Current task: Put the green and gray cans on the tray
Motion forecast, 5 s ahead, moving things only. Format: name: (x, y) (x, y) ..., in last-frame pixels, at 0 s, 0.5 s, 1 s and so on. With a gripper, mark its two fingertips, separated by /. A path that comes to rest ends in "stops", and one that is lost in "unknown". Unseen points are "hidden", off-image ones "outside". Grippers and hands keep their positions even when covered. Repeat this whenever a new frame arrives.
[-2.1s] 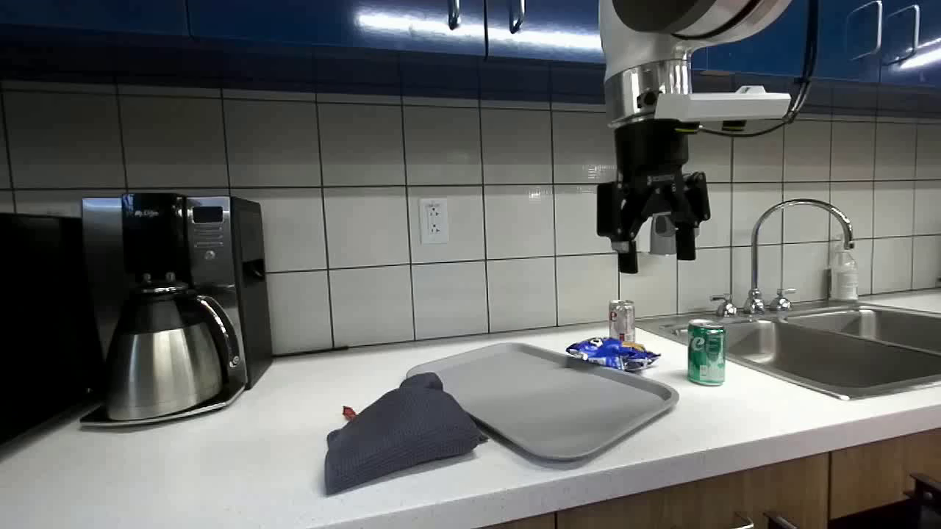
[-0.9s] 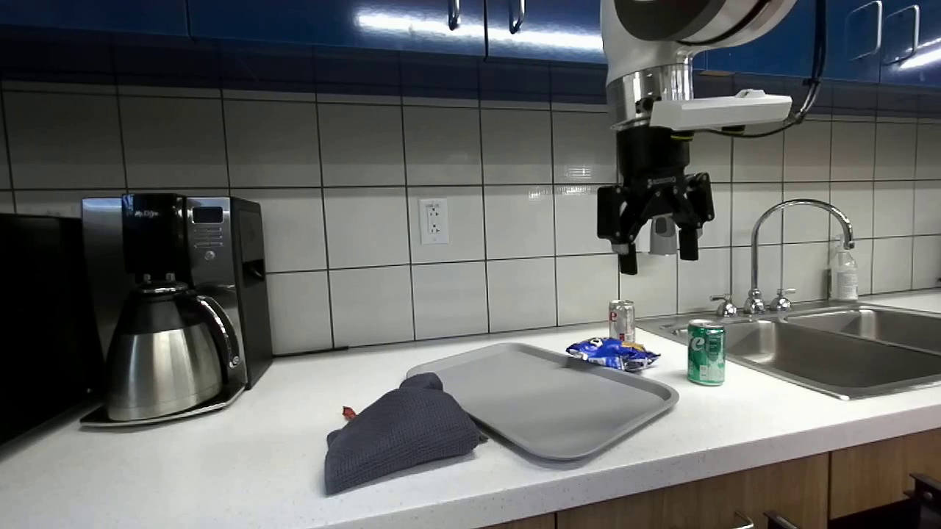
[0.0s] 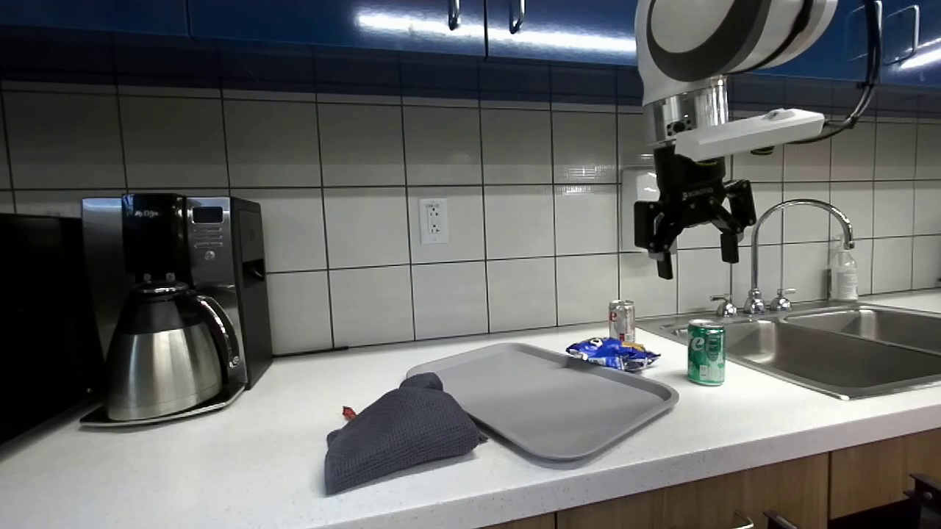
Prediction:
green soda can: (706, 353) (706, 353) (706, 353) (706, 353) (706, 353) (706, 353) (706, 353) (706, 353) (704, 352) (700, 348) (682, 331)
gripper: (726, 260)/(669, 276) (735, 268)/(681, 284) (741, 290)/(689, 304) (749, 296)/(698, 308) (756, 307)/(704, 318) (743, 318)/(692, 326) (737, 330)/(687, 338) (732, 341)/(683, 349) (723, 349)/(689, 354) (717, 345)/(684, 350) (700, 329)/(668, 334)

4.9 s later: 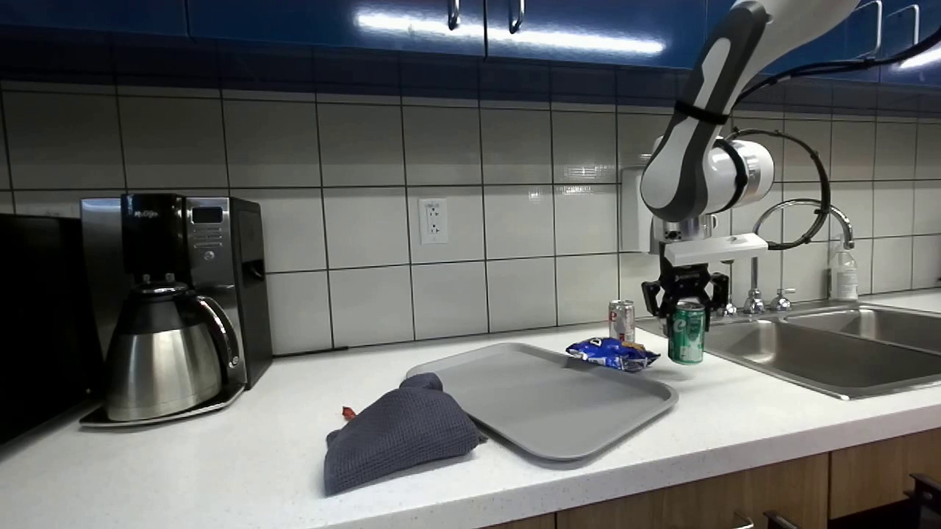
green soda can: (685, 332) (662, 321) (633, 321) (603, 323) (584, 332) (577, 346) (579, 360) (582, 375) stops
gripper: (702, 331)/(671, 336) (677, 318)/(647, 323) (646, 313)/(617, 319) (615, 316)/(587, 323) (593, 324)/(564, 332) (589, 341)/(560, 350) (591, 348)/(562, 357) (598, 342)/(554, 355) (600, 331)/(557, 343) (610, 308)/(566, 318) (637, 303)/(593, 312)

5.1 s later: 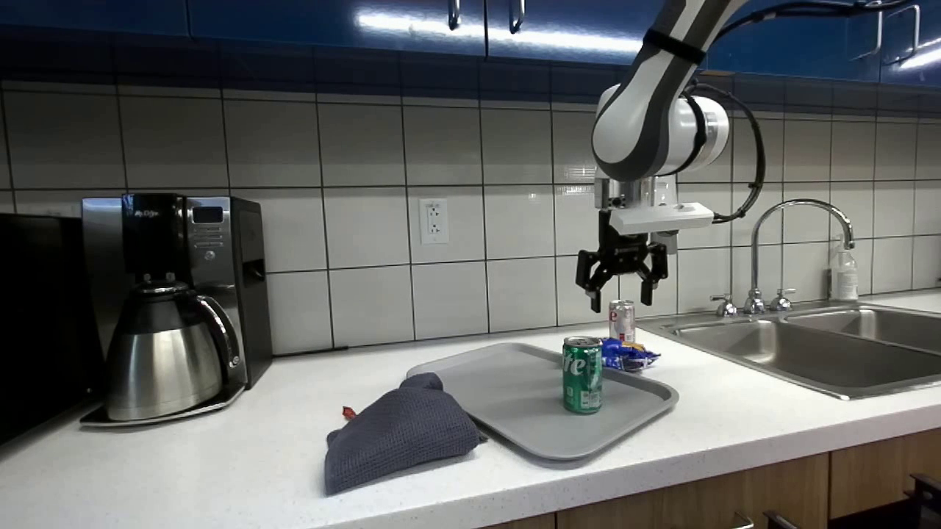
gripper: (642, 303)/(598, 311) (679, 304)/(632, 311) (681, 305)/(635, 312) (680, 308)/(633, 315) (678, 312)/(632, 319) (676, 315)/(630, 321) (665, 316)/(622, 320) (657, 320)/(616, 323) (653, 319)/(613, 321) (648, 318)/(610, 321) (646, 321)/(608, 324)

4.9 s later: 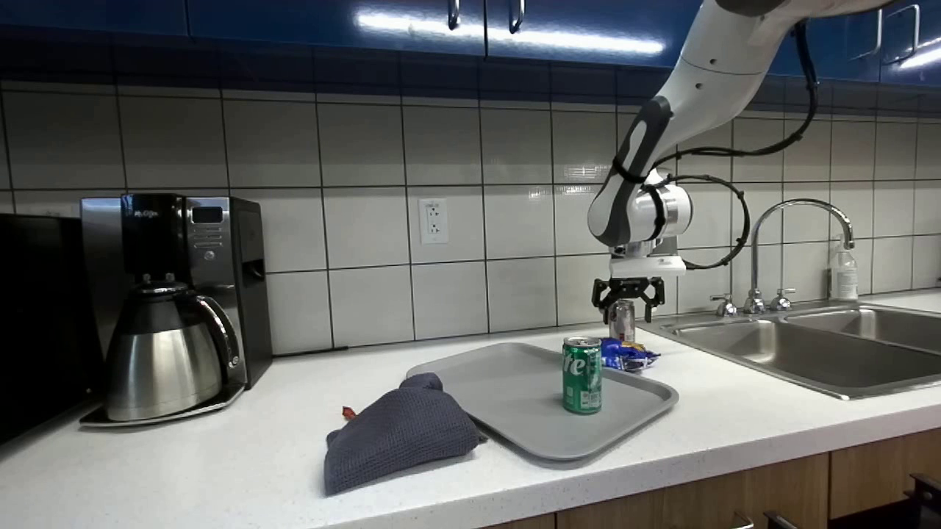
silver soda can: (622, 323) (622, 323) (623, 322) (622, 322) (620, 321) (612, 316) (599, 313) (587, 306) (574, 302) (564, 303) (563, 305)
gripper: (646, 321)/(608, 324) (645, 320)/(607, 323) (635, 324)/(610, 327) (634, 324)/(609, 327) (631, 323)/(607, 325) (626, 316)/(602, 319) (610, 314)/(586, 317) (598, 307)/(574, 310) (585, 301)/(563, 304) (575, 304)/(553, 307) (574, 304)/(551, 308)

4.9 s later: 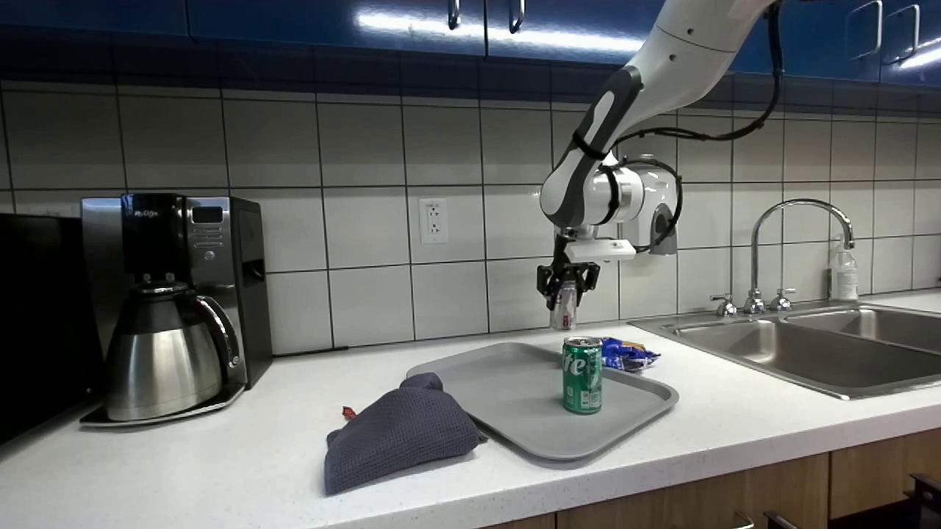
silver soda can: (563, 306) (560, 299) (554, 312) (550, 323) (546, 335) (547, 344) stops
gripper: (574, 306)/(552, 309) (571, 298)/(549, 301) (565, 311)/(543, 315) (560, 323)/(538, 329) (553, 333)/(533, 341) (553, 340)/(534, 348) (558, 336)/(531, 348) (557, 332)/(530, 344) (552, 323)/(525, 335) (545, 311)/(518, 322) (541, 298)/(513, 308)

